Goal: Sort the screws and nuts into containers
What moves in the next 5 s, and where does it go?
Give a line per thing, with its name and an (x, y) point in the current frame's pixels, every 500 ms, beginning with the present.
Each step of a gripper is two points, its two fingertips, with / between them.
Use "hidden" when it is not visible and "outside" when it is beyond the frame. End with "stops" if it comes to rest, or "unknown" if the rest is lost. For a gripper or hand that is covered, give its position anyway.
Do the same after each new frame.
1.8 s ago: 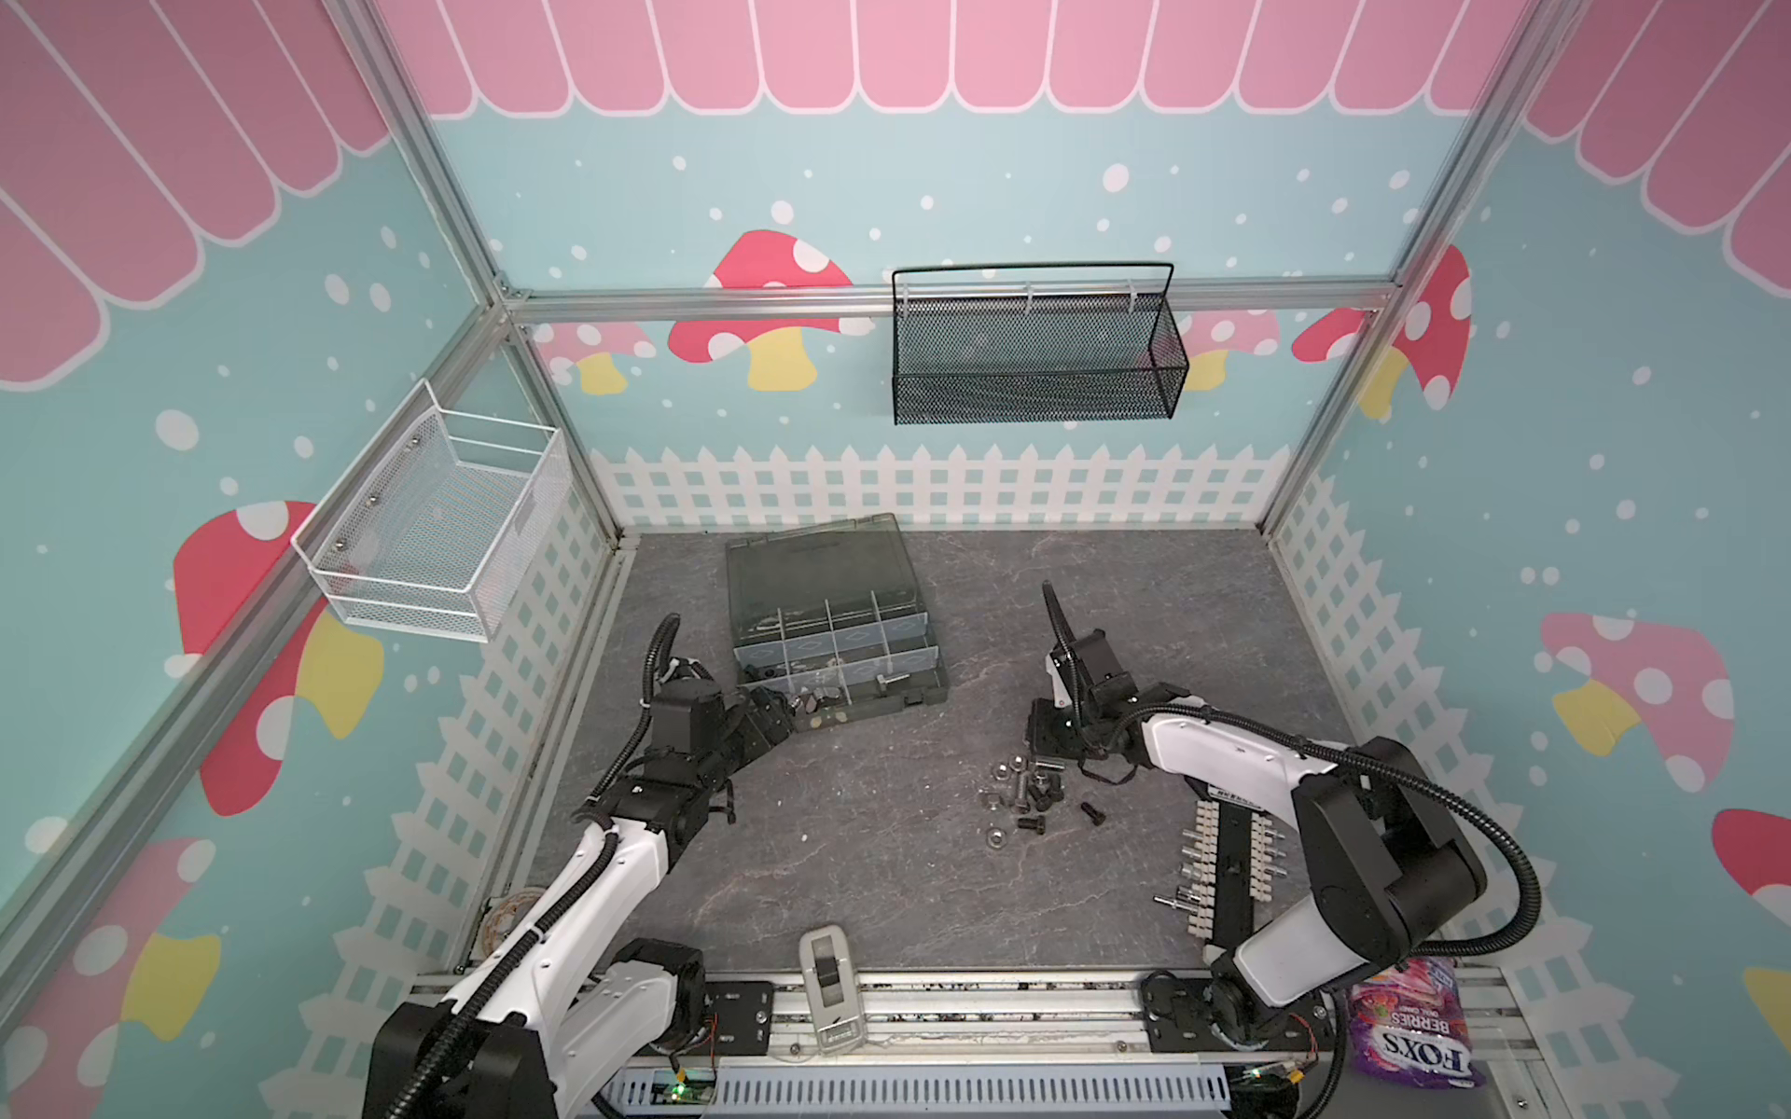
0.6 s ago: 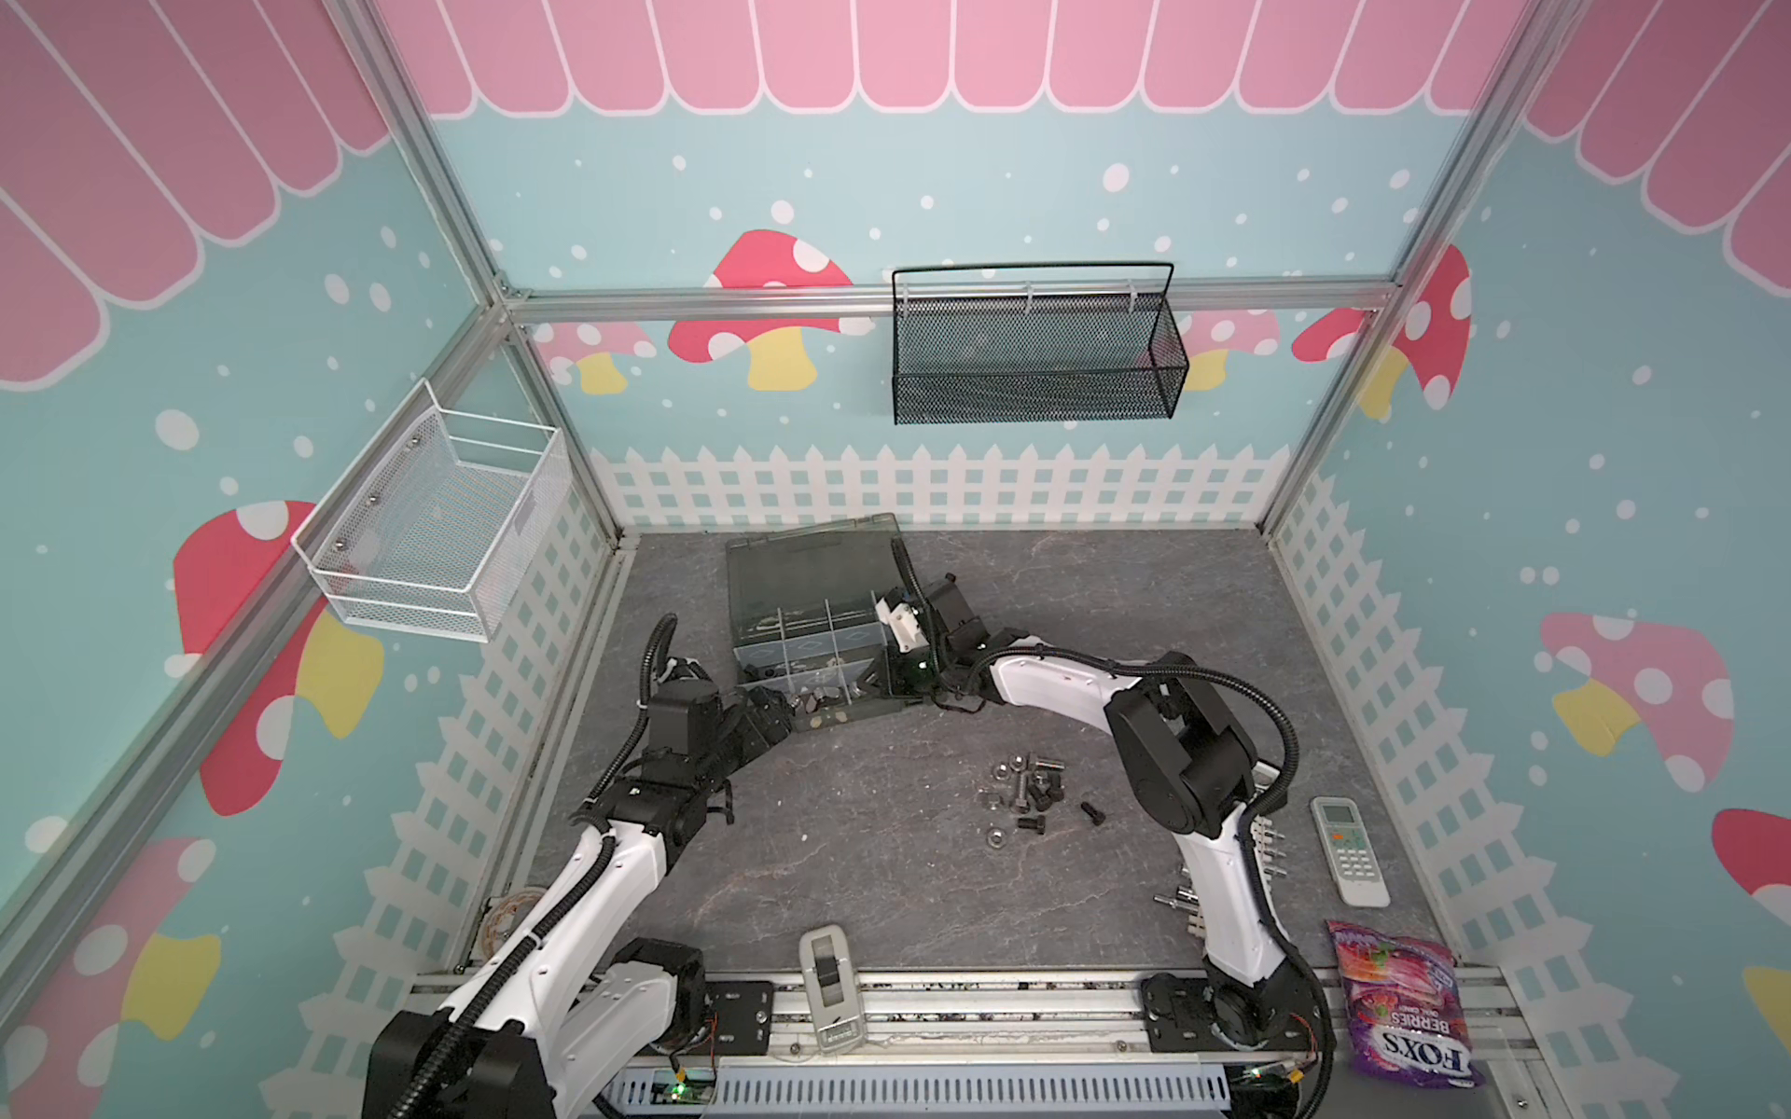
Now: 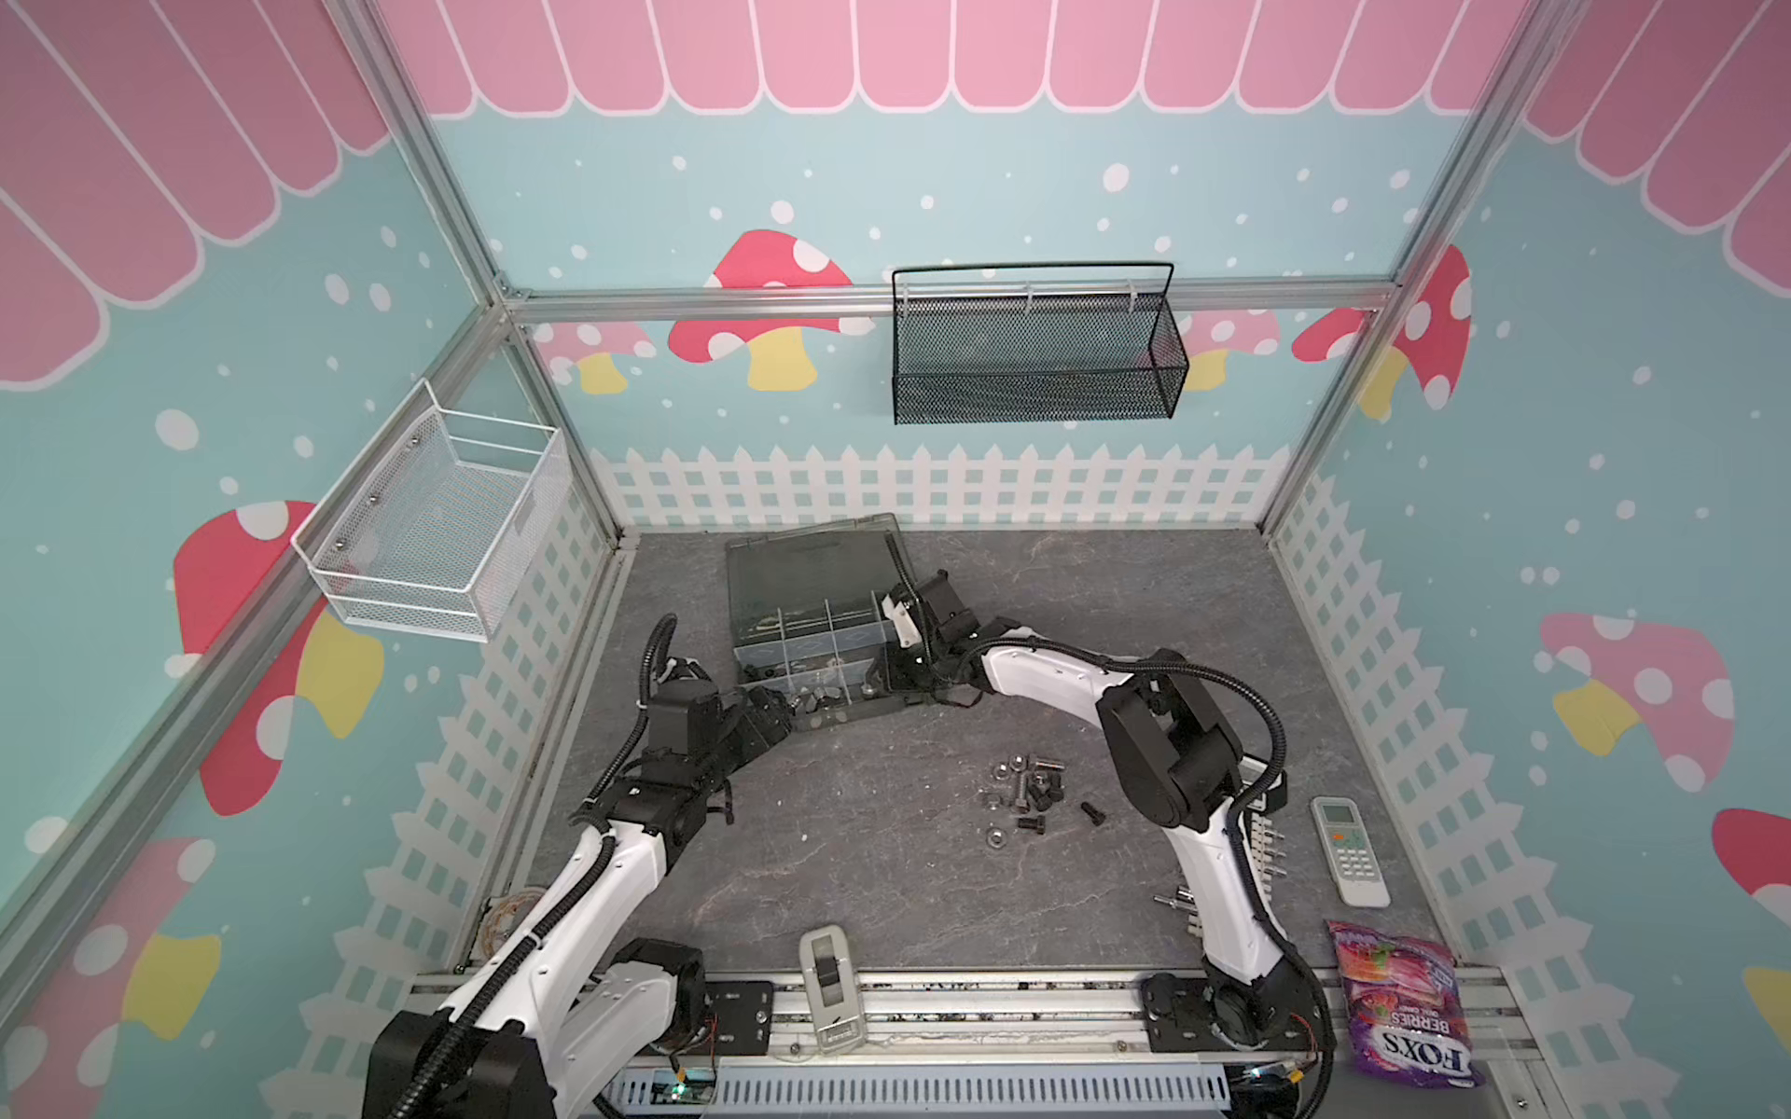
silver screw: (1047, 767) (1047, 767) (1047, 767) (1047, 767) hidden hidden hidden (1047, 767) (1038, 762) (1006, 707) (928, 676)
right gripper: (887, 677)/(890, 688) (897, 675)/(900, 690) (905, 673)/(908, 689) (940, 665)/(943, 681) (995, 716)/(998, 734) (1031, 758)/(1034, 776) (1034, 761)/(1037, 778) (1037, 761)/(1040, 774) (1032, 754)/(1034, 765) (1002, 700)/(1005, 711) (925, 670)/(928, 681)

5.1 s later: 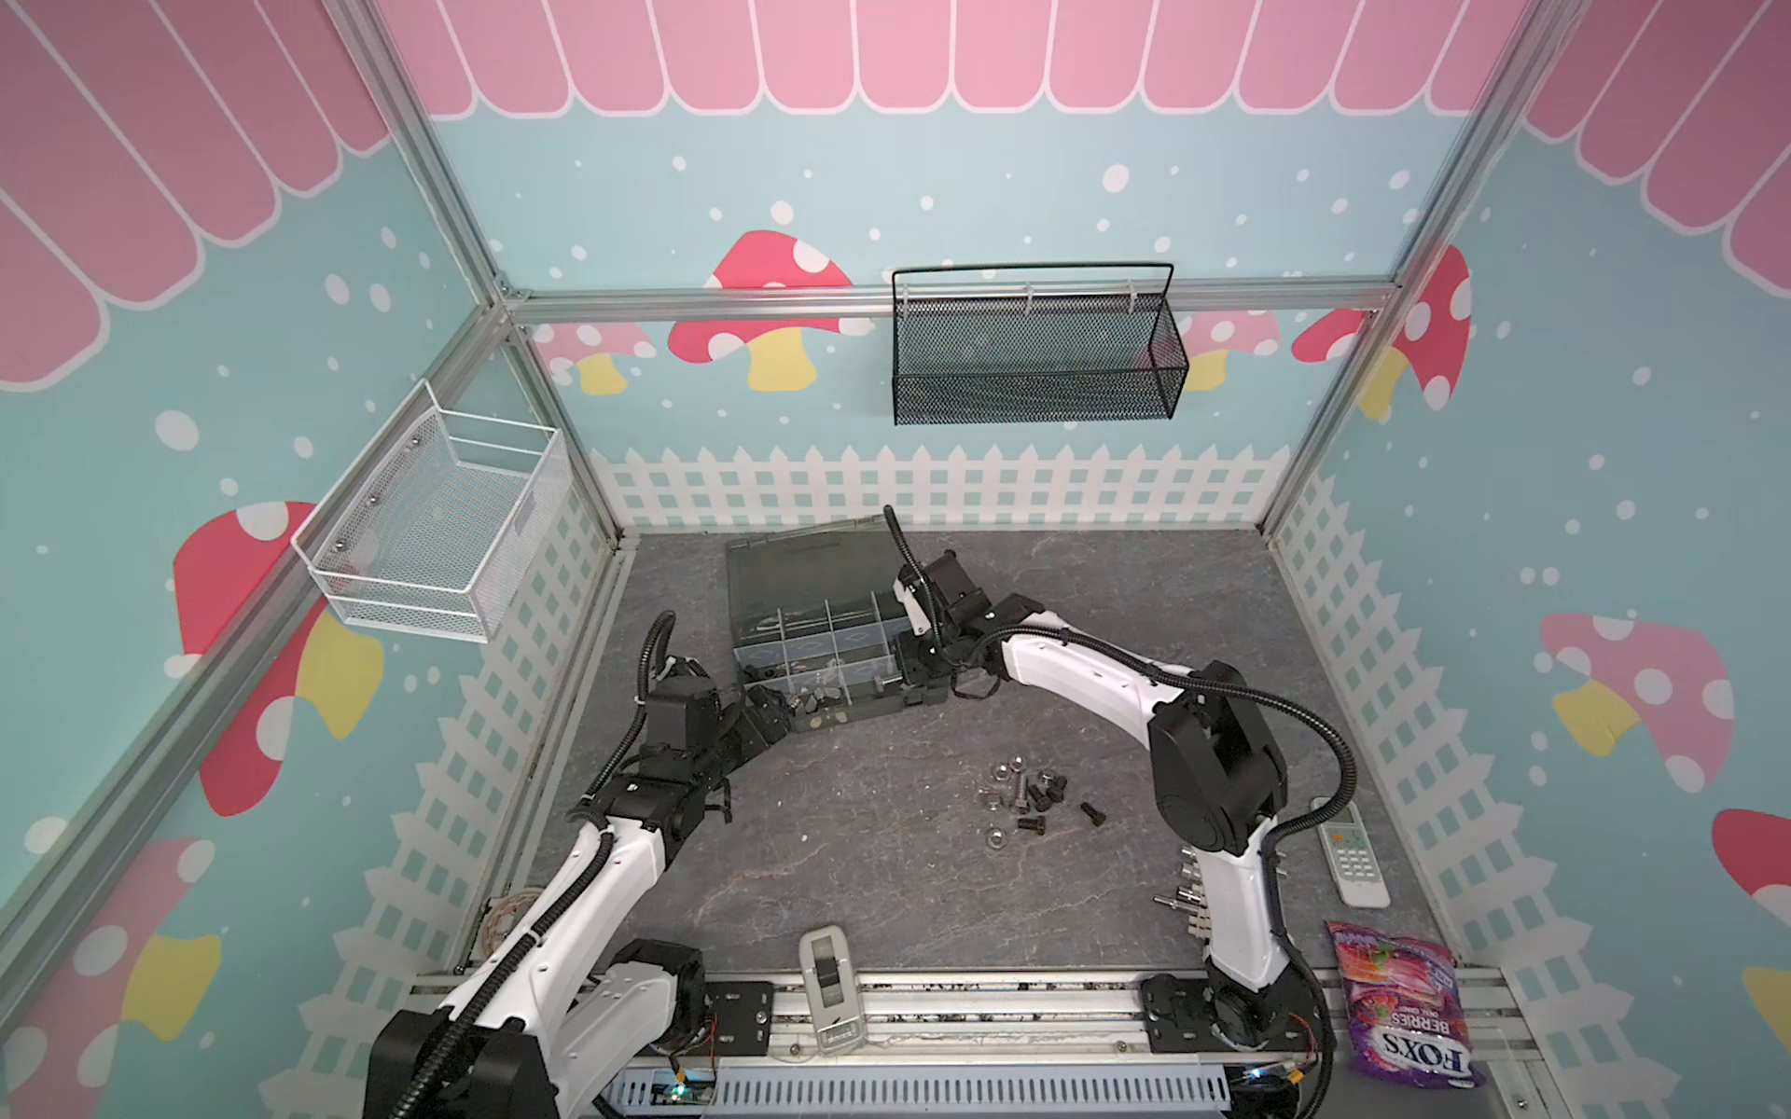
silver screw: (907, 674) (868, 680) (862, 685) stops
right gripper: (904, 669)/(907, 680) (865, 674)/(868, 685) (859, 680)/(862, 691) (853, 684)/(856, 695) (854, 687)/(857, 698) (856, 684)/(859, 701) (868, 689)/(874, 706) (941, 735)/(949, 751) (986, 767)/(997, 781) (1005, 784)/(1020, 796) (1007, 786)/(1020, 797)

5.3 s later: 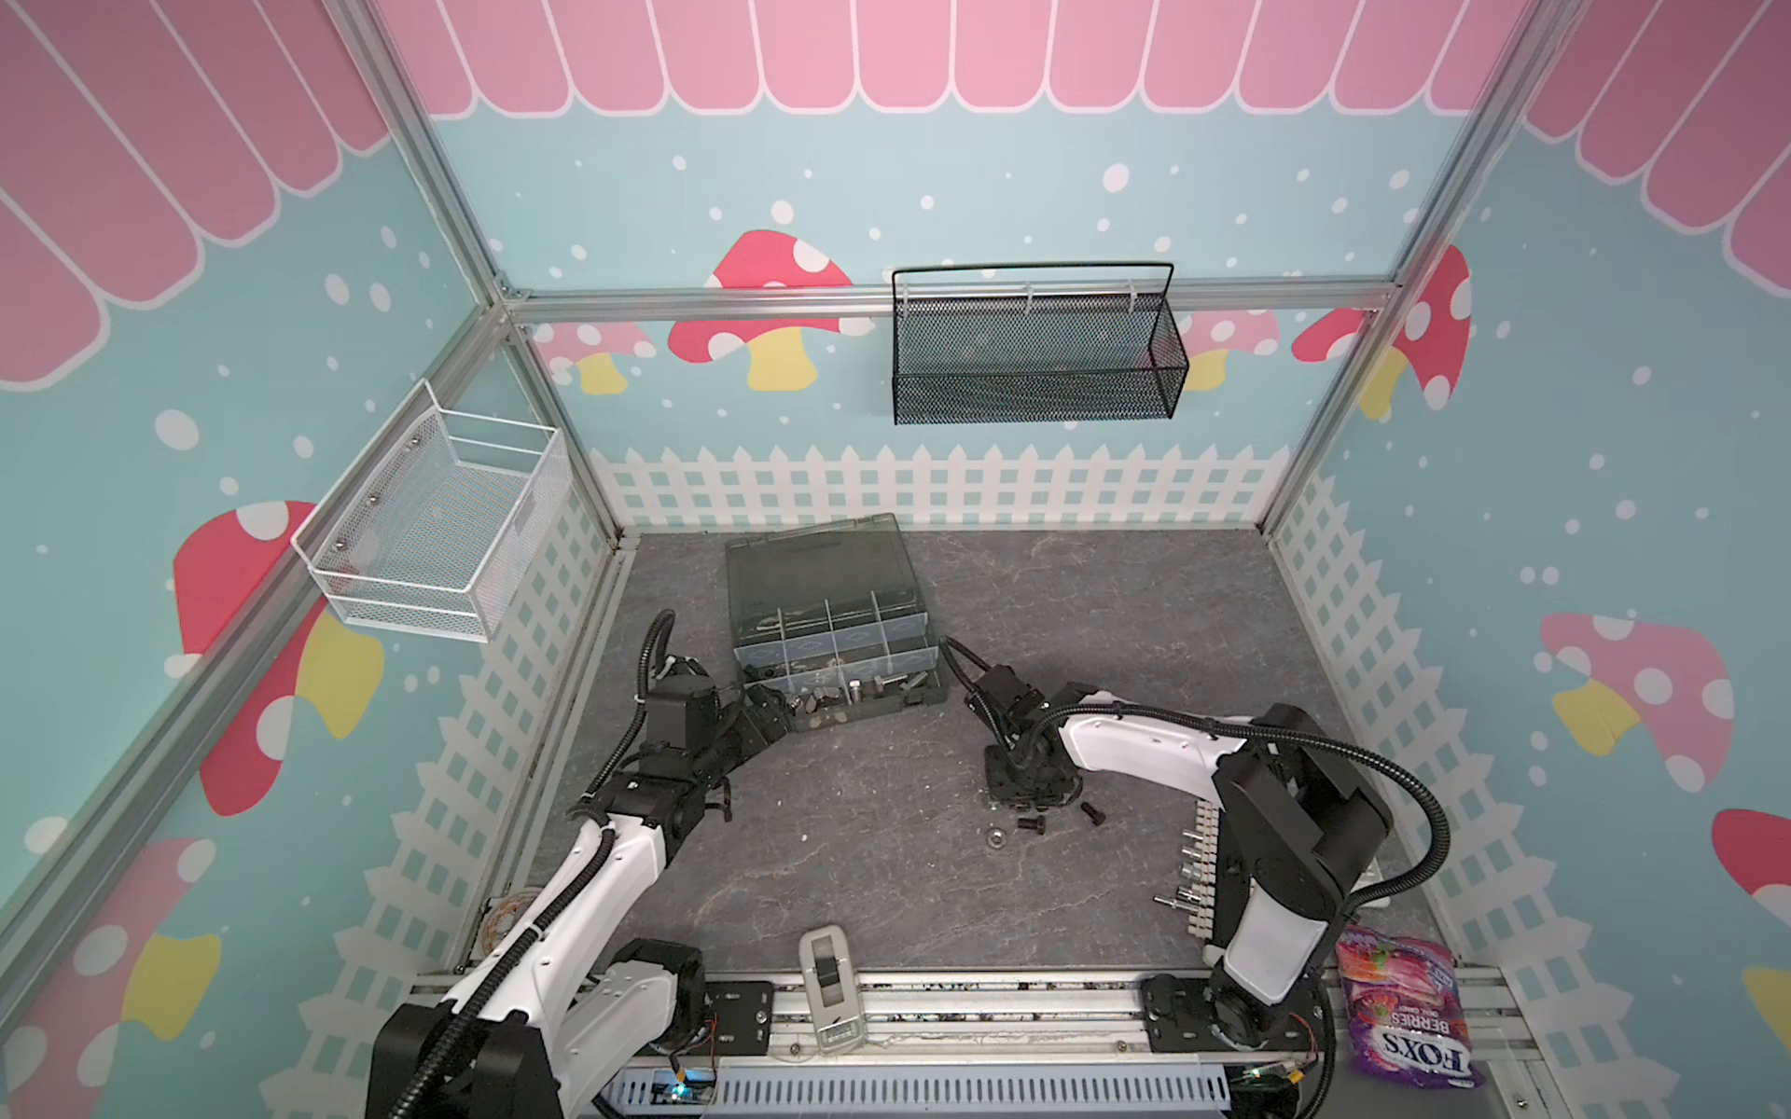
silver screw: (1016, 792) (1009, 789) (950, 699) (924, 673) stops
right gripper: (1010, 786)/(1019, 797) (1003, 784)/(1012, 793) (947, 694)/(953, 705) (922, 667)/(926, 678) (912, 664)/(914, 676) (912, 671)/(914, 682) (915, 675)/(918, 686) (915, 676)/(919, 689) (917, 665)/(923, 682) (941, 676)/(947, 692) (990, 735)/(999, 750)

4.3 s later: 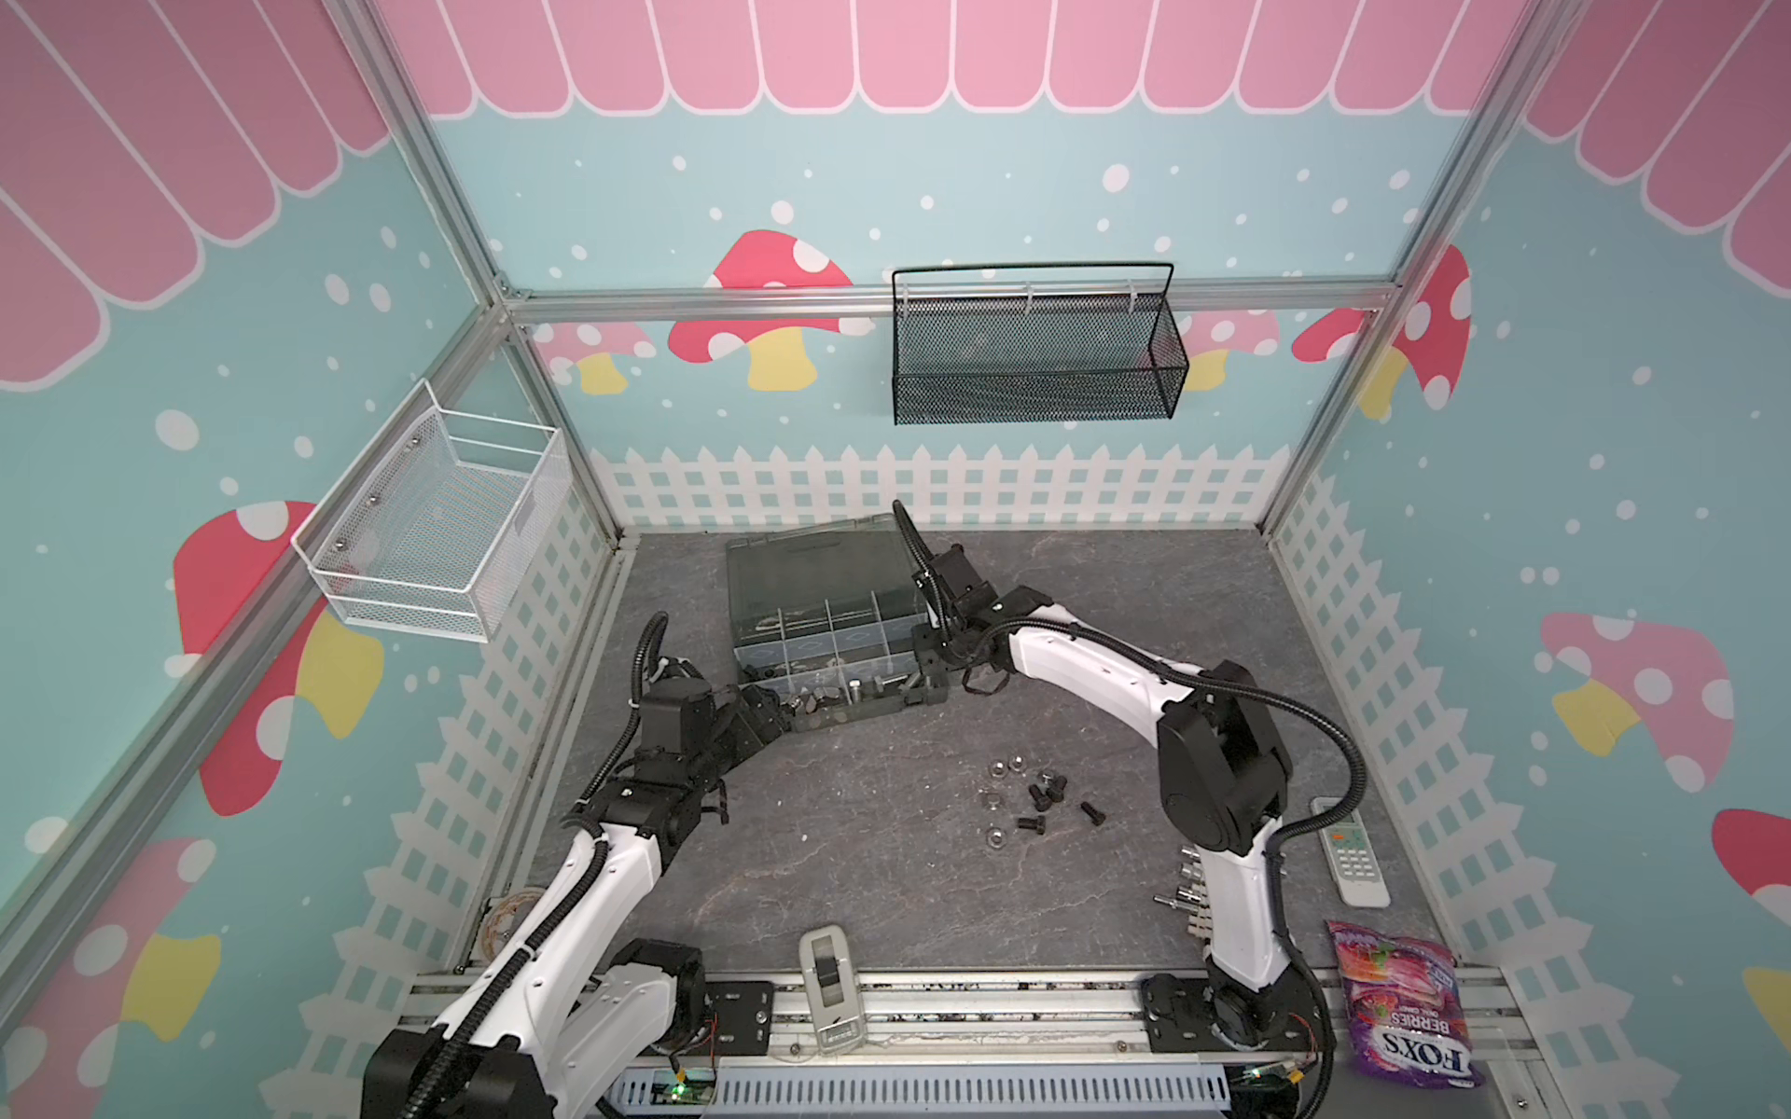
black bolt: (1038, 797) (1038, 797) (1038, 797) (1038, 797) (1038, 797) (1038, 797) (1033, 792) (983, 708) (927, 657) (904, 640) hidden
right gripper: (921, 652)/(926, 669) (970, 712)/(978, 727) (1020, 771)/(1031, 786) (1025, 786)/(1039, 800) (1024, 786)/(1041, 800) (1030, 792)/(1041, 800) (1027, 786)/(1035, 794) (980, 702)/(986, 713) (926, 652)/(929, 663) (904, 634)/(907, 645) (905, 631)/(908, 647)

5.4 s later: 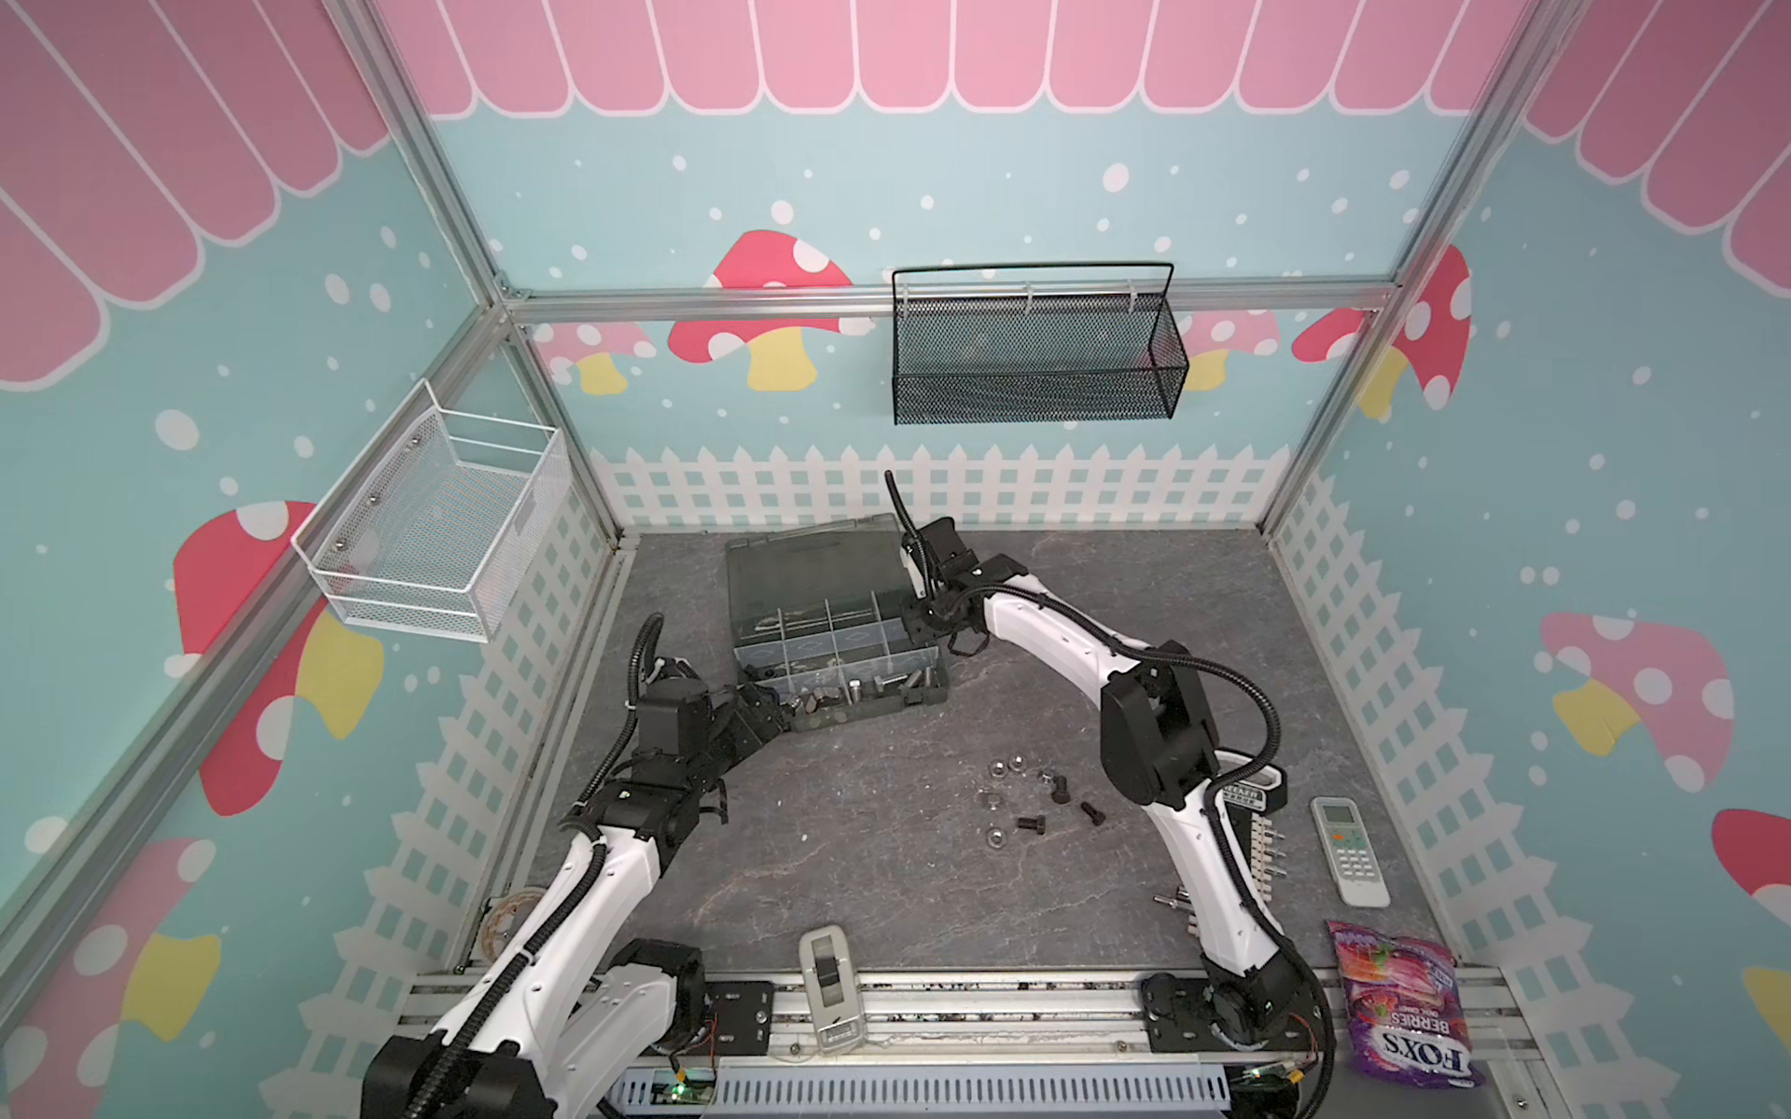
black bolt: (1061, 789) (1061, 789) (1061, 789) (1061, 789) (1061, 789) (1061, 789) (1057, 785) (1052, 781) (1029, 757) (977, 704) (925, 651)
right gripper: (909, 624)/(912, 641) (979, 674)/(982, 691) (1038, 756)/(1044, 773) (1049, 781)/(1059, 797) (1049, 783)/(1063, 797) (1052, 786)/(1061, 797) (1050, 781)/(1058, 793) (1048, 776)/(1054, 787) (1026, 751)/(1031, 762) (976, 698)/(980, 709) (925, 645)/(928, 656)

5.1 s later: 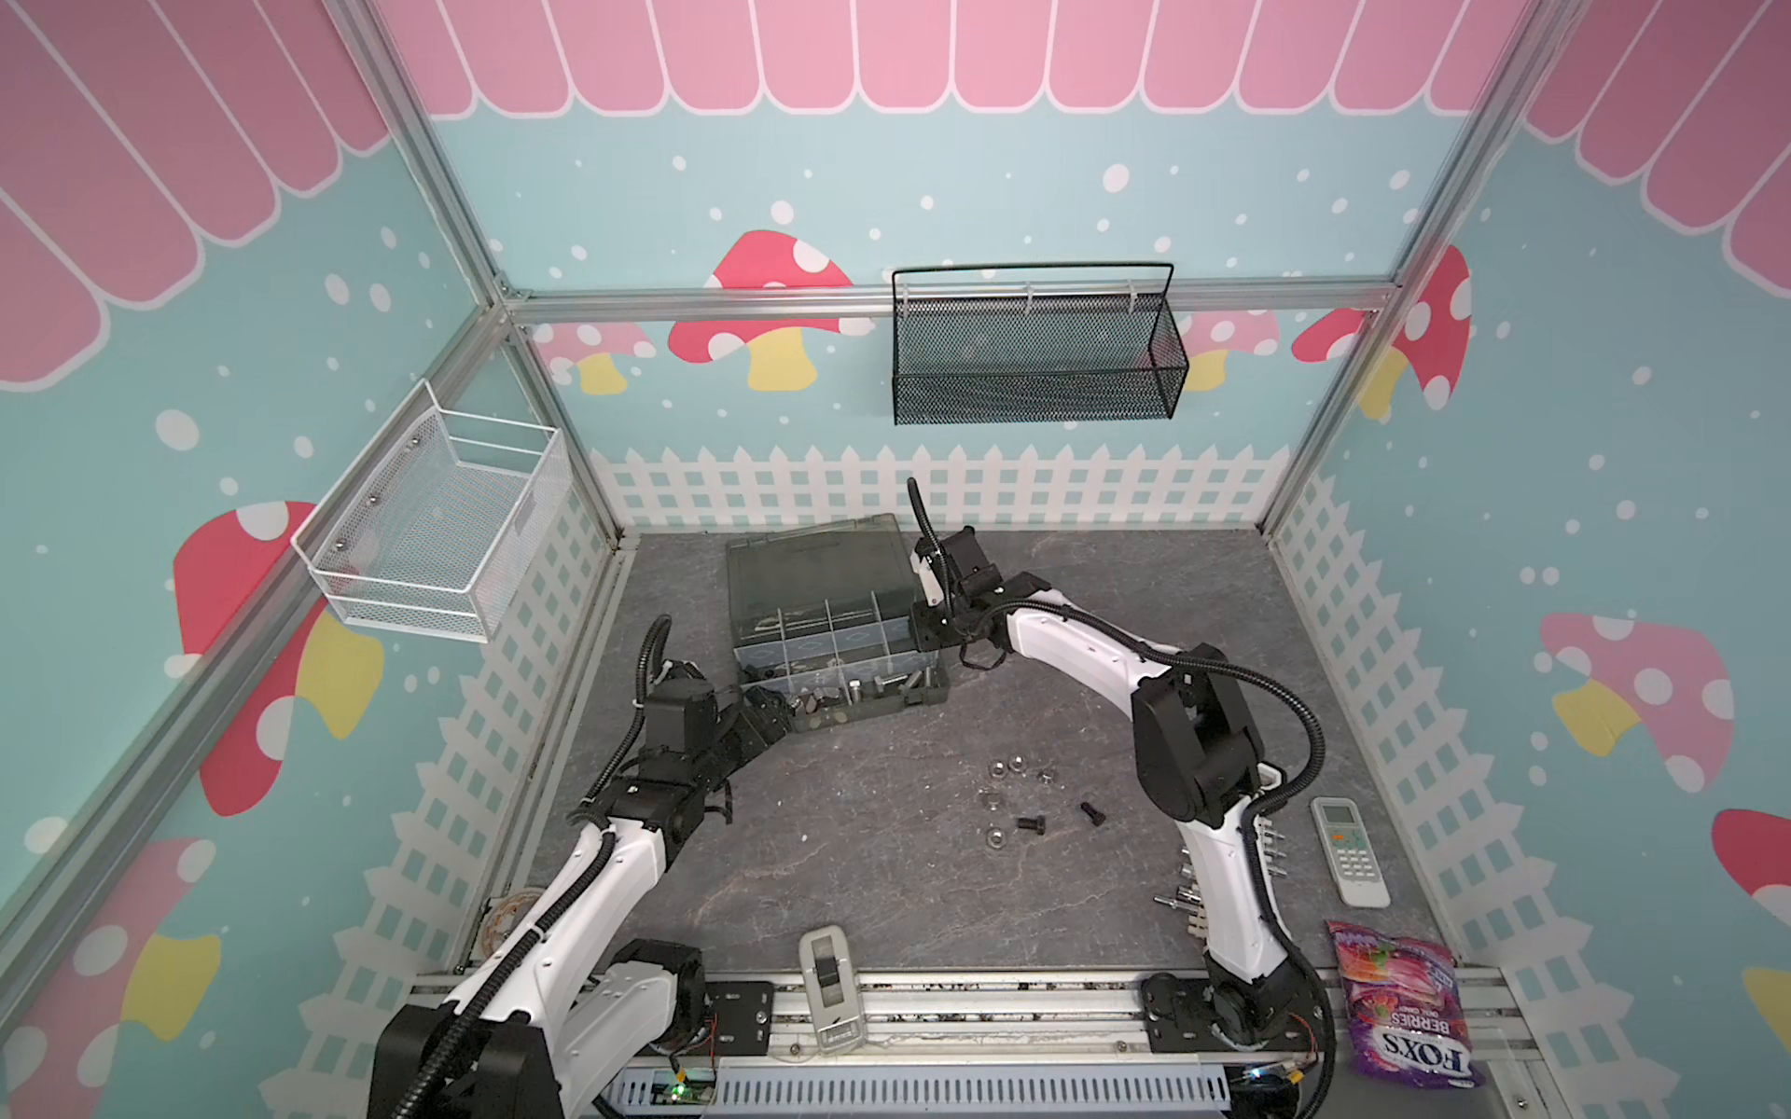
black bolt: (1091, 814) (1091, 814) (1091, 814) (1091, 814) (1091, 814) (1091, 814) (1091, 814) (1085, 814) (1081, 811) (1058, 778) (985, 688)
right gripper: (918, 638)/(921, 649) (900, 640)/(902, 654) (914, 641)/(917, 657) (1007, 711)/(1009, 728) (1071, 773)/(1077, 790) (1083, 801)/(1092, 818) (1083, 808)/(1093, 822) (1080, 808)/(1085, 820) (1076, 805)/(1082, 817) (1055, 772)/(1060, 783) (982, 683)/(985, 694)

